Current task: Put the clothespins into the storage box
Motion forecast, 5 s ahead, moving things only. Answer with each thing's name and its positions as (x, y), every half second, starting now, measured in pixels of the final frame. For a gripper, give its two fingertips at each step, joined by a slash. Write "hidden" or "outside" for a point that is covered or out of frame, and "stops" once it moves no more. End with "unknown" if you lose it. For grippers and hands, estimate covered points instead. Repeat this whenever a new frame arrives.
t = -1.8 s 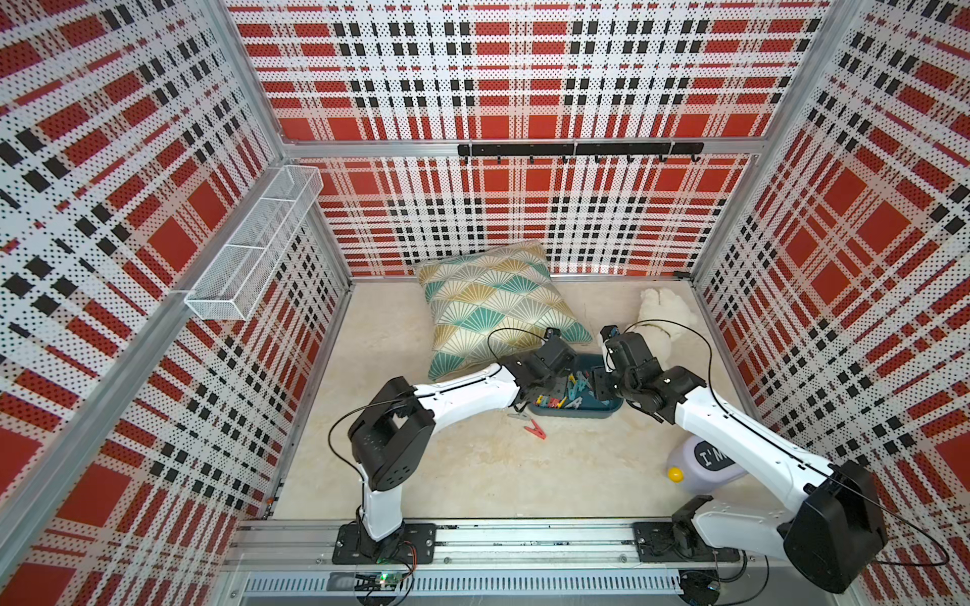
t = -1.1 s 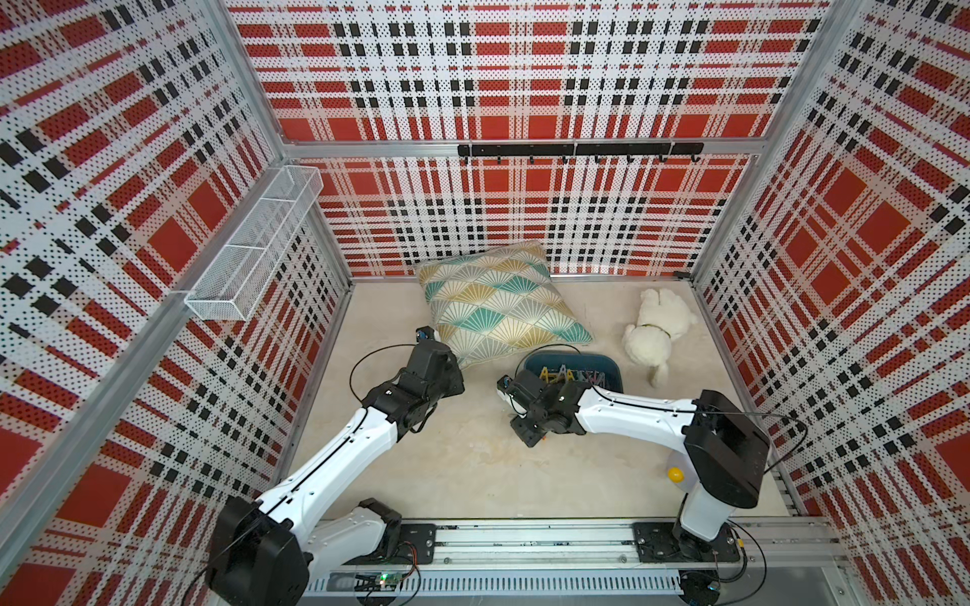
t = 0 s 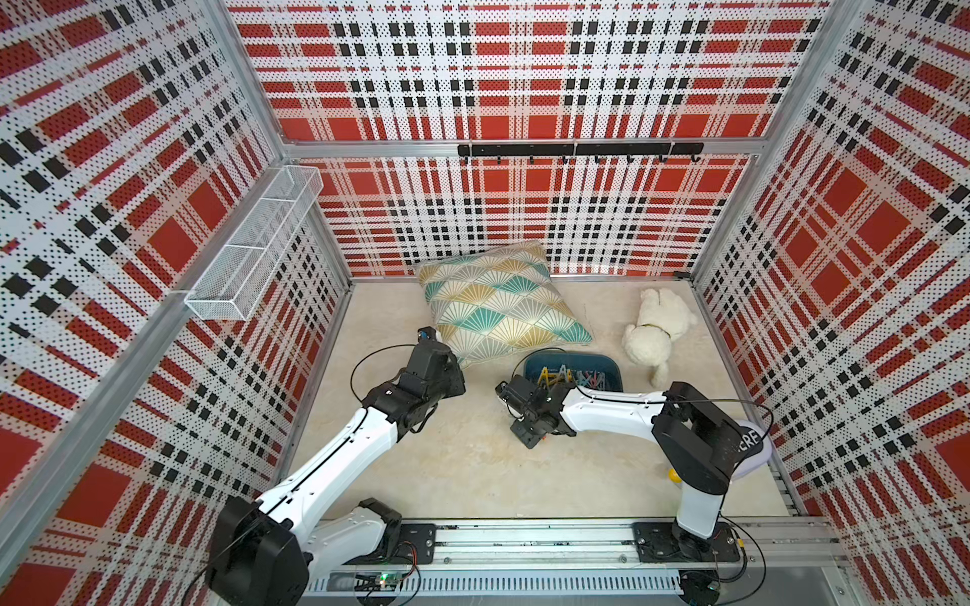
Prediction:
robot's left gripper: (450, 374)/(459, 372) (452, 368)/(461, 367) (462, 359)/(471, 358) (476, 365)/(485, 364) (478, 366)/(487, 366) (491, 378)/(500, 378) (506, 418)/(516, 418) (506, 416)/(516, 414) (505, 413)/(515, 410) (509, 417)/(518, 416) (511, 425)/(520, 427)
robot's right gripper: (524, 431)/(528, 426) (524, 429)/(525, 428) (550, 376)/(552, 375) (600, 370)/(603, 370) (597, 375)/(600, 375) (594, 367)/(605, 366) (588, 372)/(601, 371) stops

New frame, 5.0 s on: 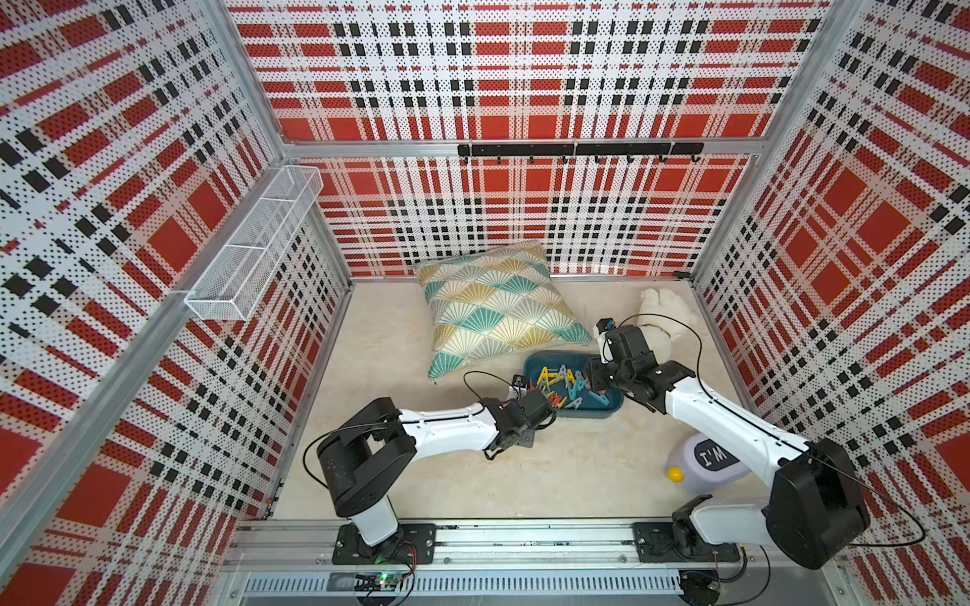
robot's left gripper: (511, 426)/(520, 427) (509, 418)/(520, 423) (506, 421)/(517, 427) (506, 426)/(517, 432) (511, 428)/(522, 435) (518, 430)/(525, 435) (524, 436)/(528, 439) (535, 436)/(537, 438) (561, 394)/(563, 395) stops
robot's right gripper: (585, 370)/(598, 368) (587, 369)/(599, 367) (587, 369)/(600, 367) (587, 369)/(600, 368) (588, 370)/(601, 369) (589, 372)/(602, 370) (589, 373)/(602, 372) (591, 373)/(605, 371) (600, 356)/(614, 356) (613, 355)/(628, 355) (610, 355)/(626, 356)

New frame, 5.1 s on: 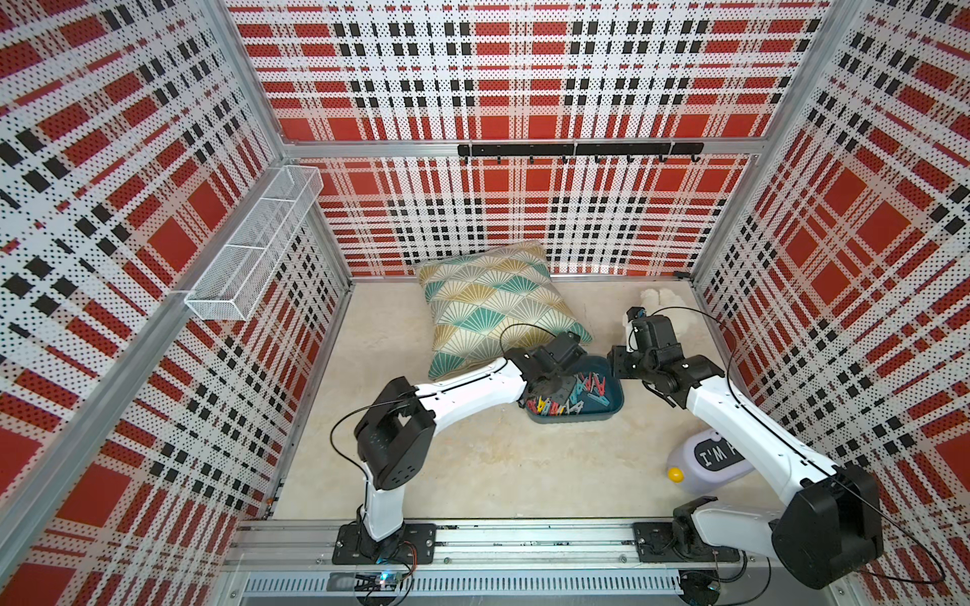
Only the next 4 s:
robot's left gripper: (556, 382)/(561, 385) (499, 359)/(506, 359) (479, 361)/(487, 361) (472, 356)/(480, 355) (436, 340)/(447, 336) (355, 357)/(390, 335) (360, 370)/(398, 357) (372, 356)/(411, 348) unknown
robot's right gripper: (609, 357)/(624, 358) (613, 380)/(629, 380) (615, 386)/(626, 387) (615, 387)/(619, 387) (605, 371)/(642, 374) (649, 368)/(688, 377) (643, 354)/(681, 361) (643, 352)/(681, 359) unknown

